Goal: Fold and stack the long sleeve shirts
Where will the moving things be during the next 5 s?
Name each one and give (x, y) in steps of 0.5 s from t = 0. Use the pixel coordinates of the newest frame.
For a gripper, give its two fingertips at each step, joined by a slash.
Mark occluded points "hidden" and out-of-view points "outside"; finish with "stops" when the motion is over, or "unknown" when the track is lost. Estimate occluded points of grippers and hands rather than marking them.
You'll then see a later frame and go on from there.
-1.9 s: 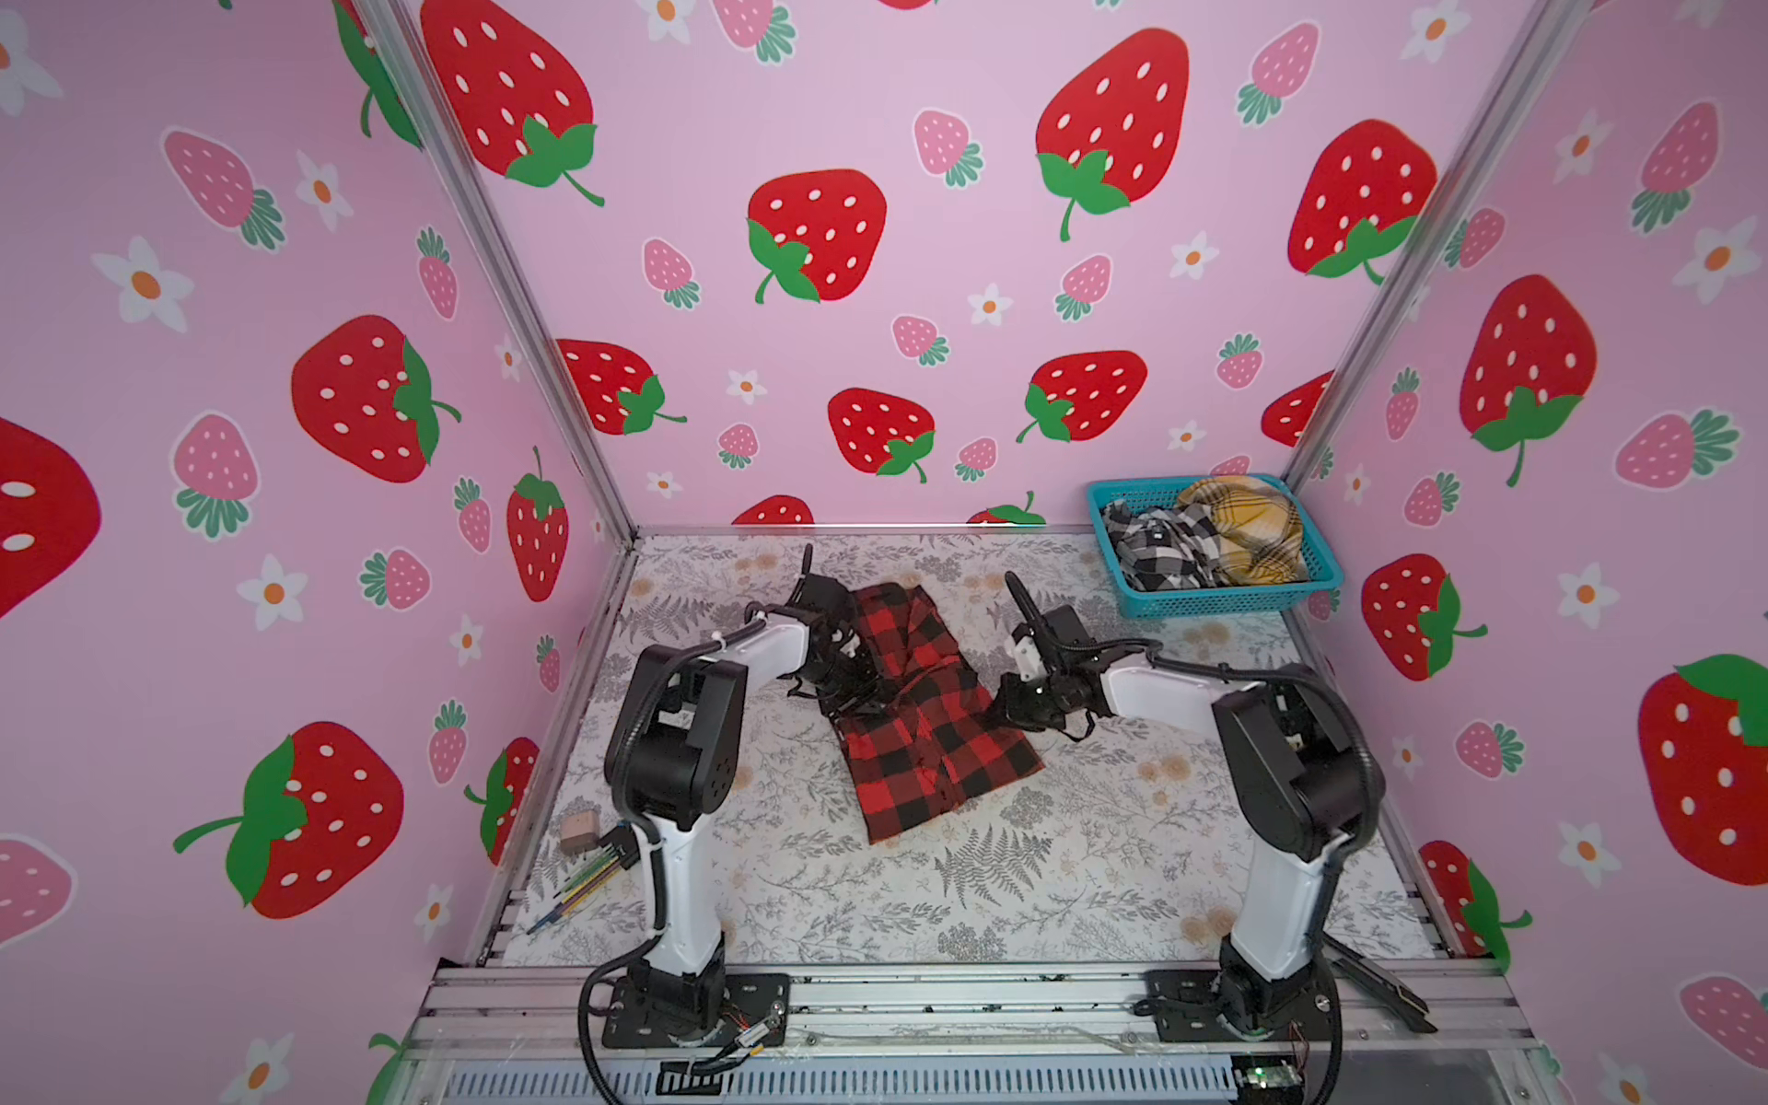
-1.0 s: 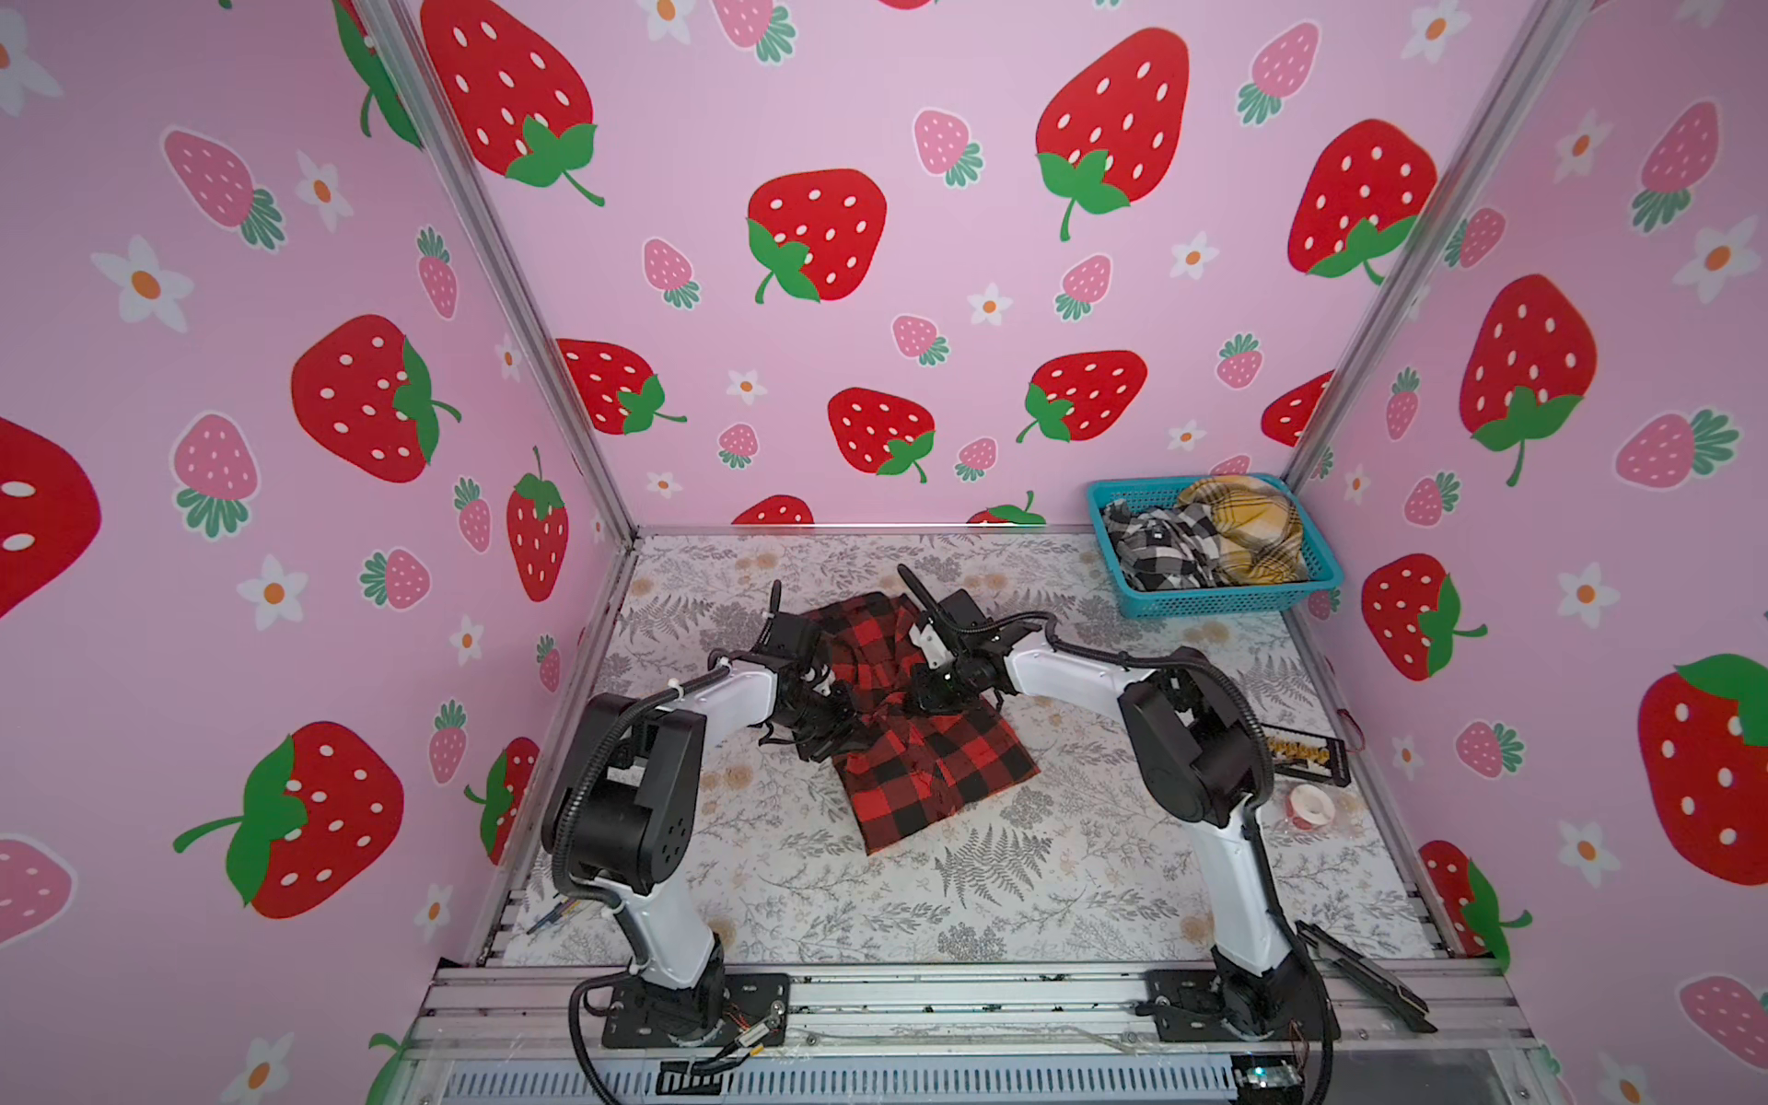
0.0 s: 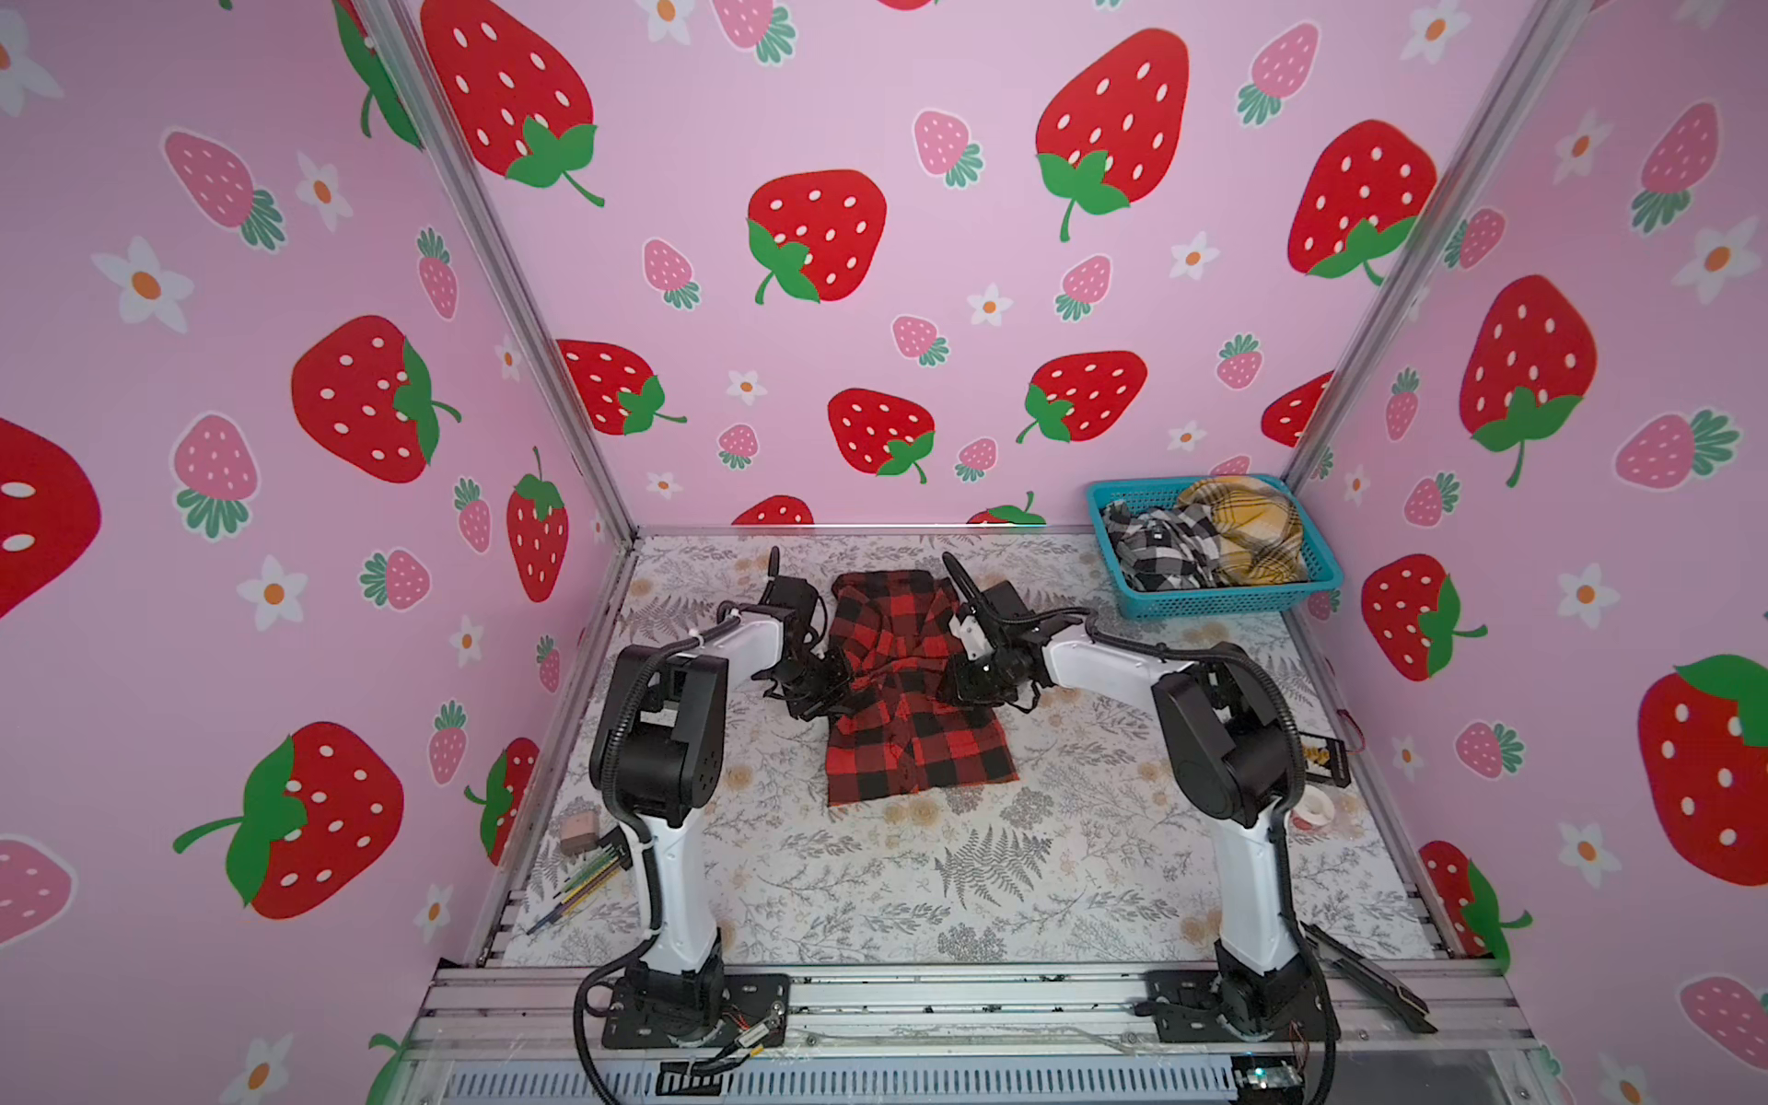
robot's left gripper: (851, 709)/(856, 706) (897, 679)/(908, 673) (918, 697)/(924, 694) (905, 699)/(921, 692) (894, 756)/(903, 750) (863, 720)/(872, 713) (860, 702)/(874, 692) (870, 740)/(874, 737) (871, 786)/(871, 786) (834, 754)/(850, 745) (817, 822)/(847, 792)
robot's right gripper: (938, 691)/(956, 693) (961, 662)/(1018, 668) (964, 733)/(974, 735) (936, 746)/(941, 747) (929, 782)/(936, 784) (960, 724)/(966, 727) (967, 698)/(990, 707) (965, 678)/(976, 680) (958, 679)/(980, 685) (1012, 709)/(1046, 716) (1021, 801)/(1053, 815)

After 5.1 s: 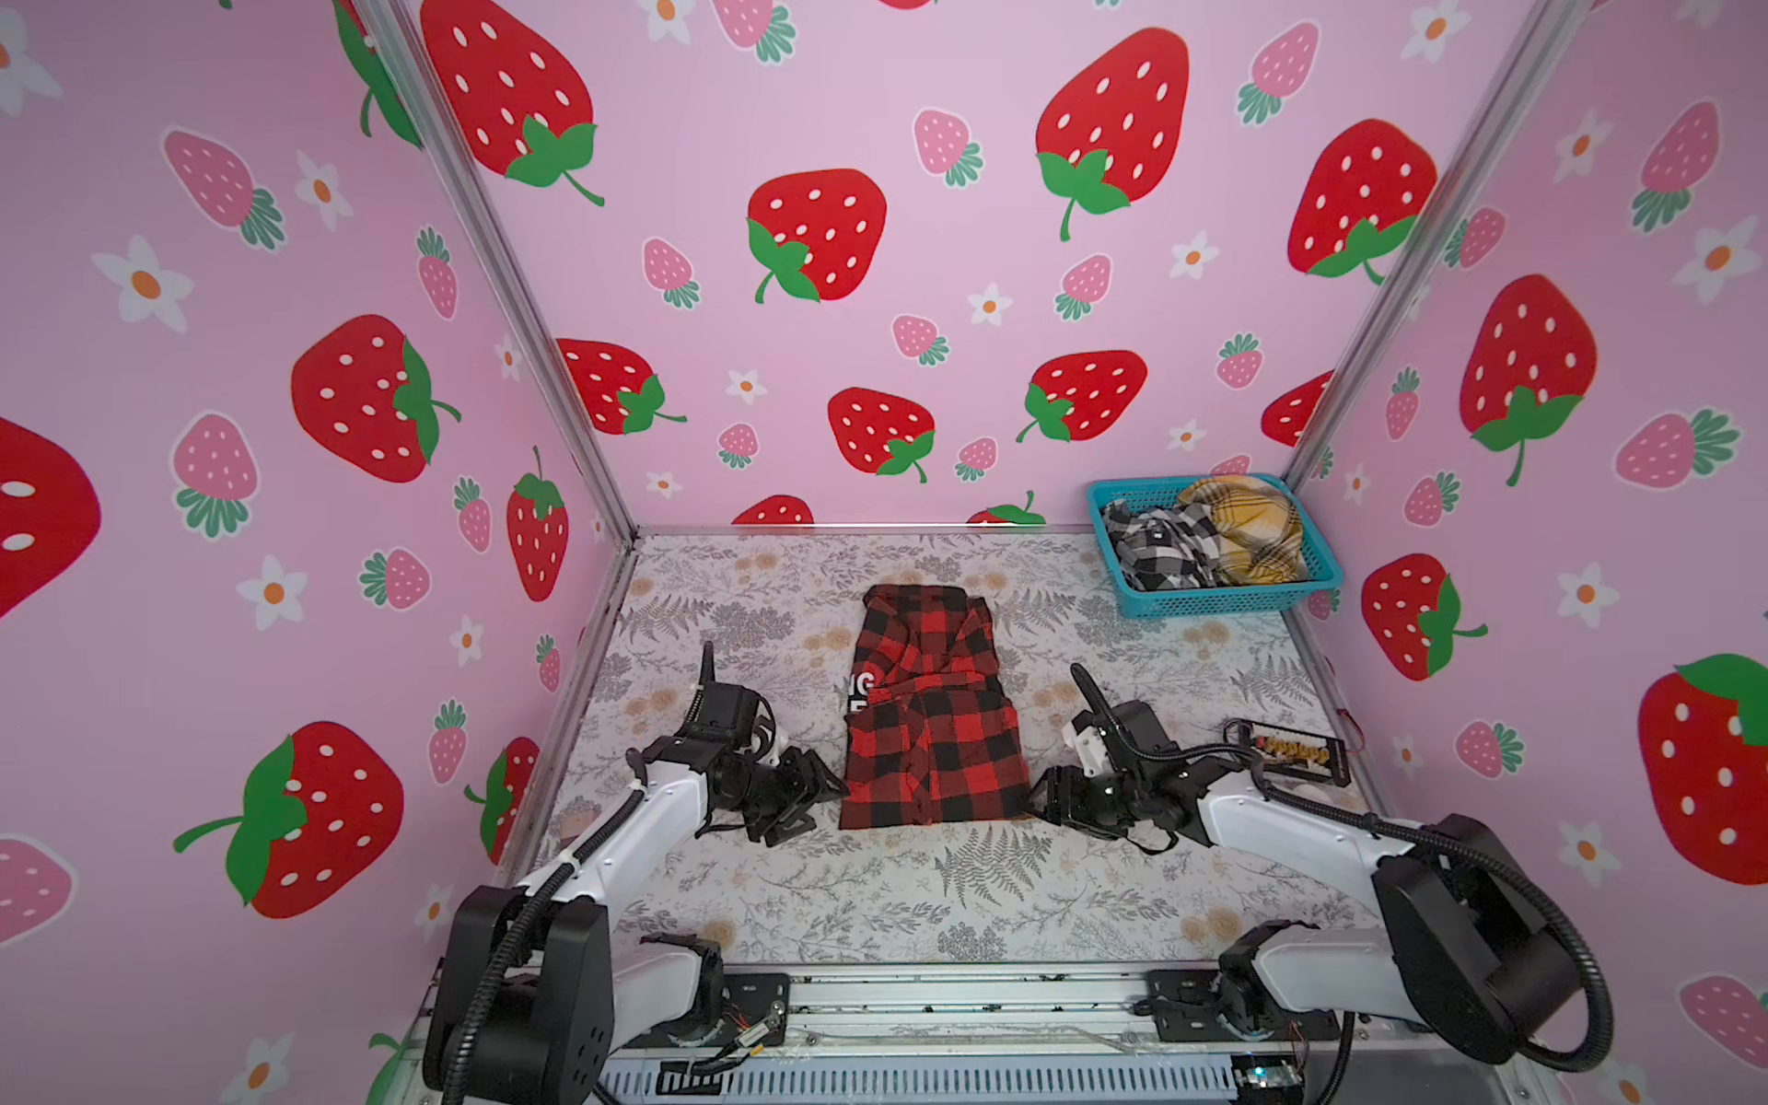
red and black plaid shirt: (931, 715) (931, 715) (931, 715) (931, 715) (931, 715) (935, 741) (938, 782) (939, 791) (939, 795) (941, 760) (938, 691)
robot's left gripper: (816, 822)/(847, 793) (827, 828)/(857, 802) (834, 828)/(855, 810) (853, 819)/(864, 809) (863, 811)/(863, 811) (855, 825)/(855, 825) (853, 886)/(853, 886) (852, 890)/(852, 890) (854, 899)/(854, 899) (867, 821)/(867, 821) (833, 615)/(856, 591)
robot's right gripper: (1020, 801)/(1051, 816) (1014, 799)/(1041, 814) (1009, 795)/(1031, 807) (1005, 801)/(1019, 809) (1011, 803)/(1013, 803) (1010, 829)/(1010, 829) (1020, 885)/(1021, 885) (1031, 880)/(1032, 880) (1033, 888)/(1034, 888) (1030, 803)/(1030, 803) (1009, 580)/(1035, 599)

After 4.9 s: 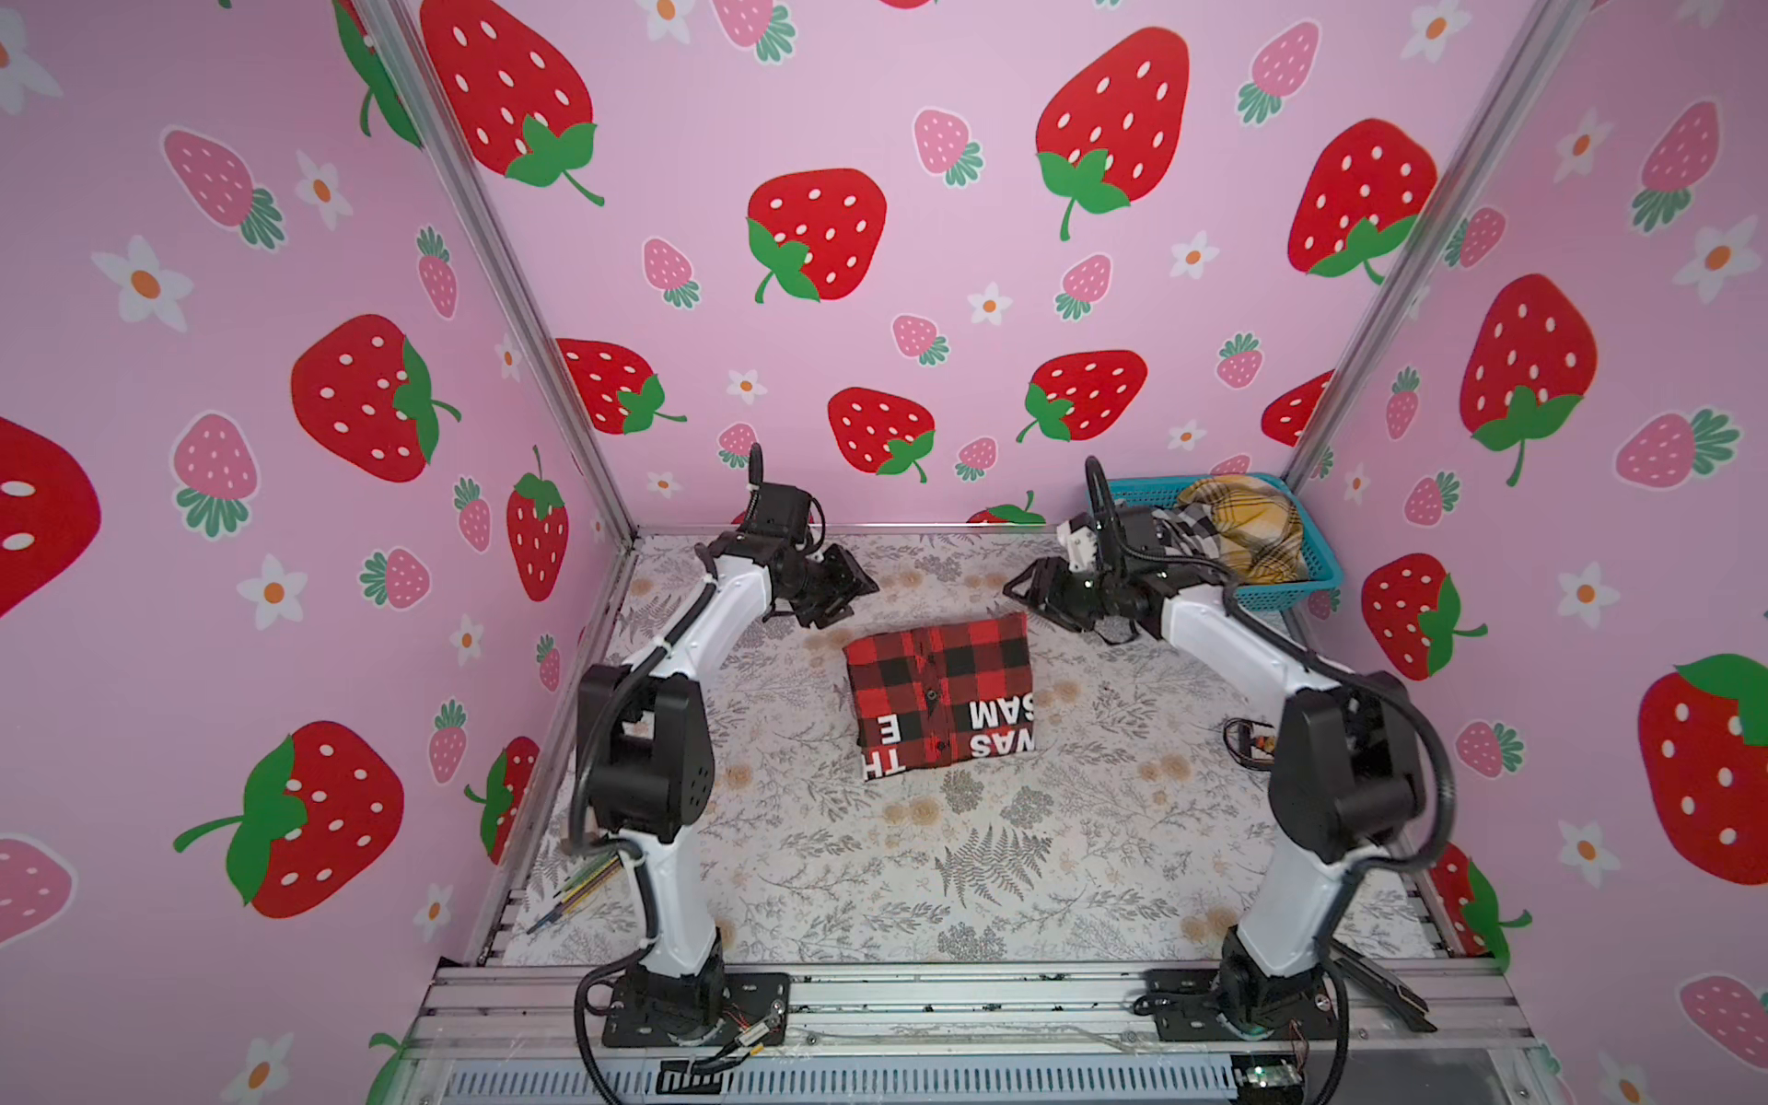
red and black plaid shirt: (939, 693) (934, 682) (937, 705) (938, 748) (939, 754) (939, 754) (939, 756) (942, 751) stops
robot's left gripper: (854, 613)/(877, 592) (873, 610)/(890, 598) (896, 649)/(901, 646) (876, 665)/(884, 660) (855, 716)/(855, 716) (863, 683)/(866, 680) (872, 743)/(873, 741) (883, 726)/(883, 726) (896, 727)/(907, 721) (917, 786)/(920, 783) (896, 733)/(904, 729)
robot's right gripper: (1007, 587)/(1029, 605) (987, 616)/(1002, 620) (998, 697)/(1004, 698) (1003, 695)/(1007, 696) (994, 693)/(995, 693) (1002, 680)/(1005, 681) (916, 713)/(919, 713) (939, 715)/(942, 716) (969, 731)/(981, 733) (1001, 807)/(1009, 810) (1006, 767)/(1016, 770)

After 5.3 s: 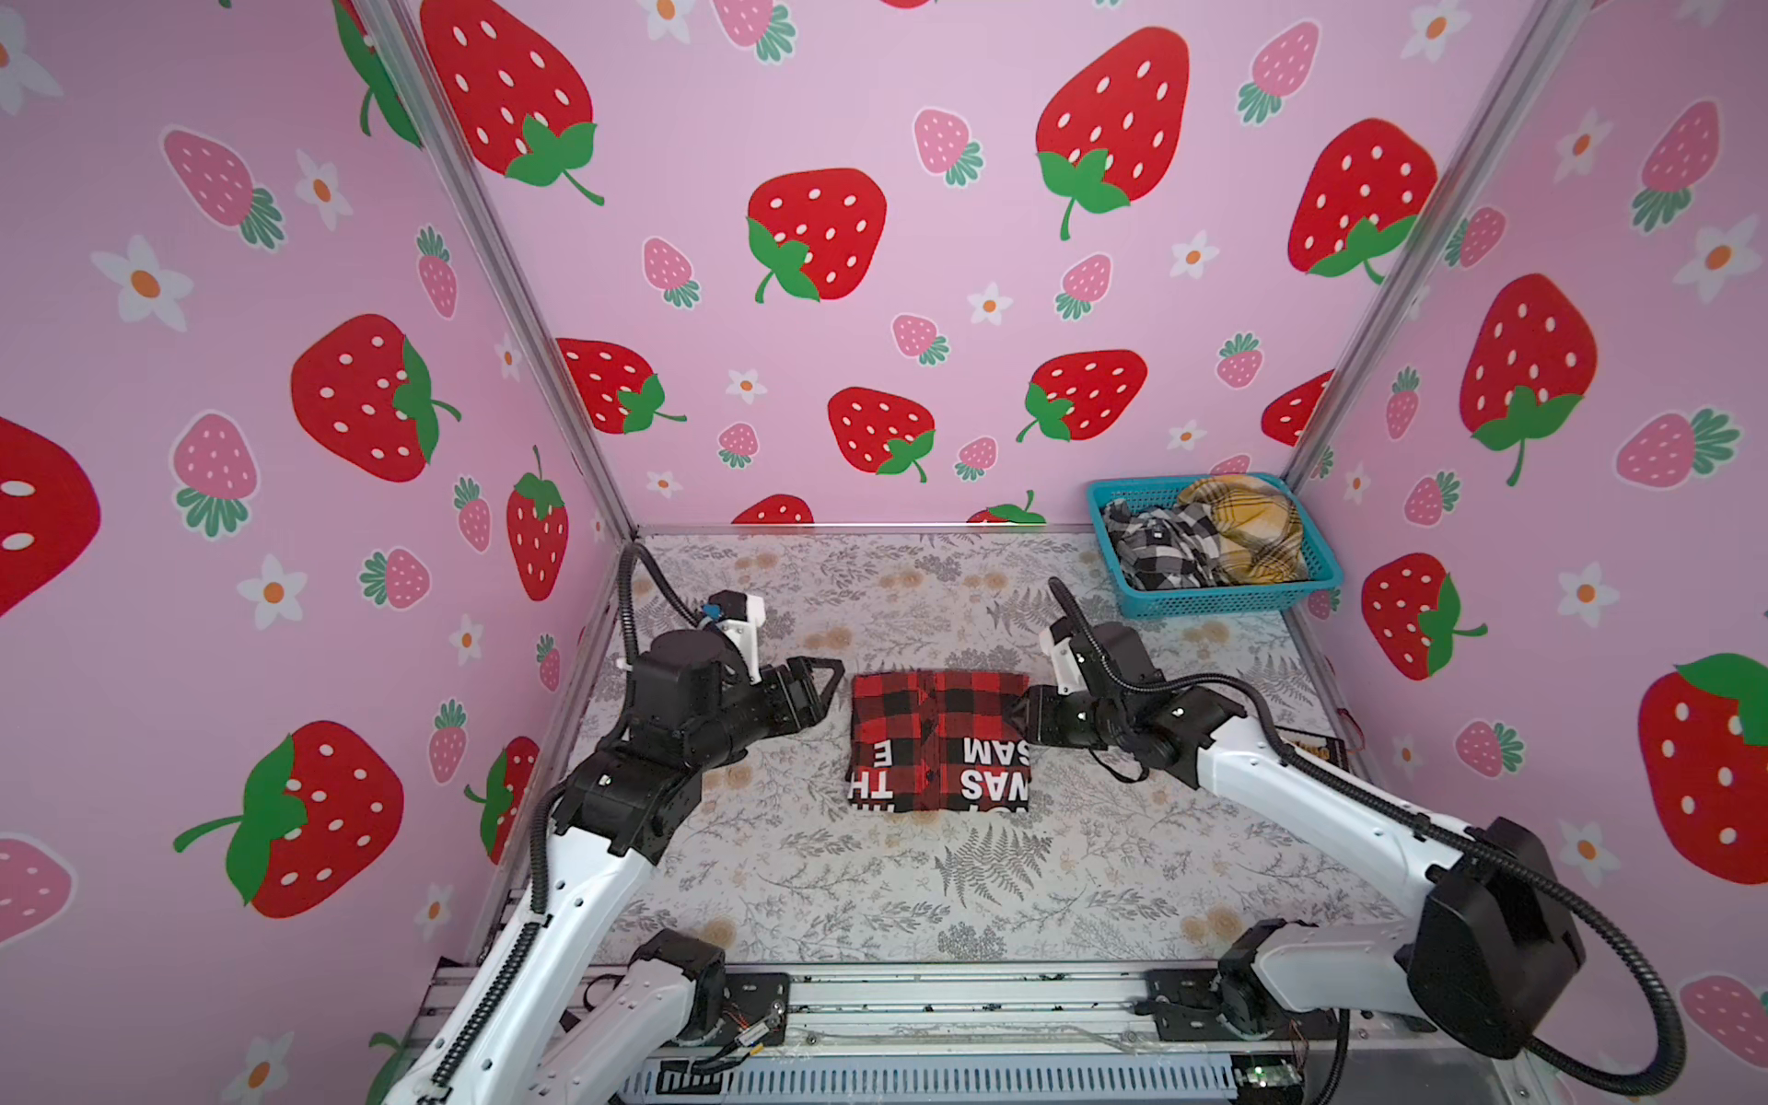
red and black plaid shirt: (939, 740) (939, 740) (939, 740) (939, 740) (939, 740) (941, 739) (945, 736) (949, 735) (945, 738) (933, 745) (886, 742)
robot's left gripper: (804, 678)/(842, 668) (811, 739)/(829, 714) (867, 727)/(879, 711) (849, 741)/(878, 715) (814, 779)/(847, 738) (850, 761)/(875, 721) (891, 743)/(909, 707) (911, 735)/(916, 722) (910, 730)/(912, 726) (896, 741)/(899, 738) (861, 728)/(864, 725)

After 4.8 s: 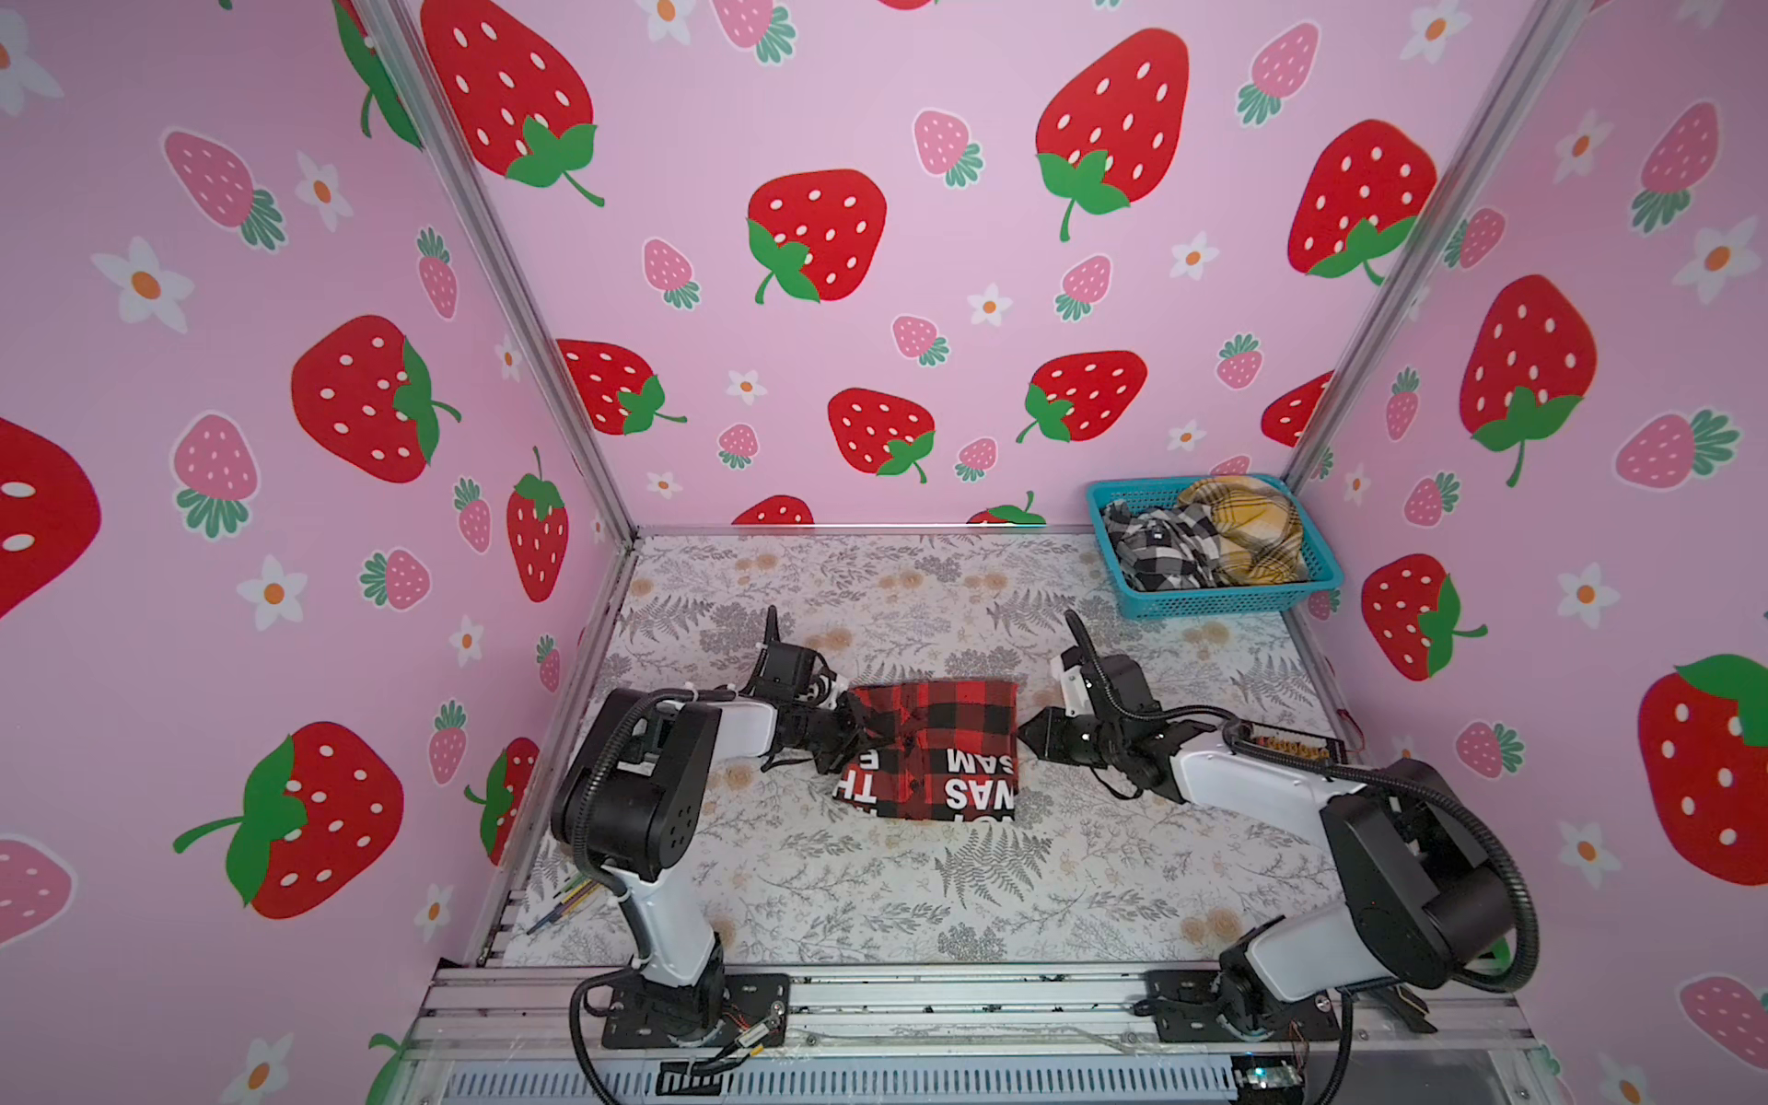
red and black plaid shirt: (928, 749) (824, 733) (760, 725) (857, 742) (909, 751) (915, 759) (920, 765) (920, 763) stops
robot's left gripper: (889, 744)/(892, 741) (768, 648)/(772, 646) (780, 676)/(785, 677) (1012, 742)/(1067, 754) (862, 710)/(862, 710) (885, 746)/(885, 746) (853, 702)/(877, 687) (881, 711)/(885, 708) (871, 689)/(872, 688) (834, 686)/(861, 673) (859, 775)/(859, 775)
robot's right gripper: (1018, 728)/(1026, 731) (1021, 730)/(1028, 732) (1037, 726)/(1044, 729) (1097, 726)/(1121, 736) (985, 741)/(1004, 745) (964, 758)/(985, 765) (974, 690)/(998, 697) (970, 704)/(977, 706) (965, 692)/(967, 693) (960, 668)/(980, 674) (962, 744)/(969, 746)

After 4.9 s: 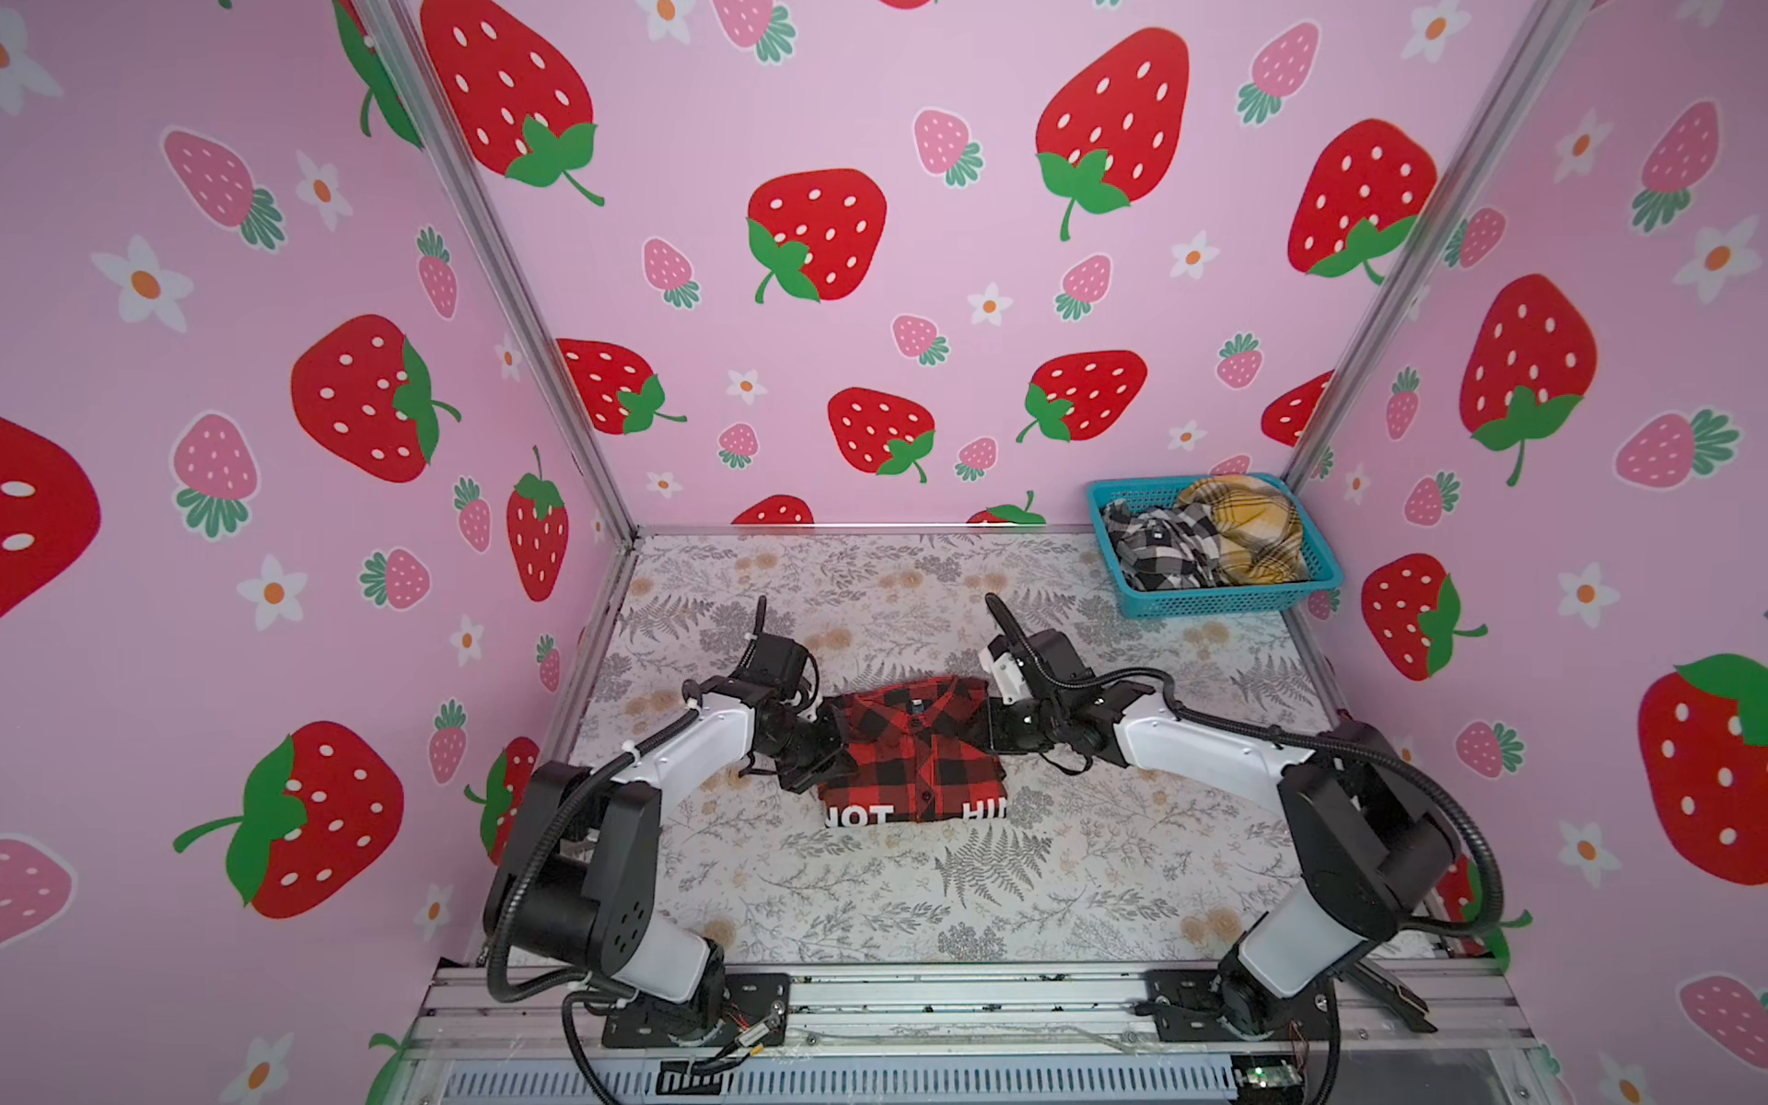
robot's left gripper: (857, 768)/(857, 768) (859, 779)/(859, 779) (855, 778)/(857, 776) (856, 800)/(856, 800) (826, 736)/(844, 725) (785, 762)/(812, 742) (801, 784)/(831, 754) (808, 782)/(833, 757) (830, 779)/(845, 764) stops
robot's right gripper: (960, 729)/(968, 731) (964, 760)/(970, 762) (939, 746)/(946, 747) (911, 779)/(917, 779) (927, 725)/(939, 727) (1029, 729)/(1048, 735) stops

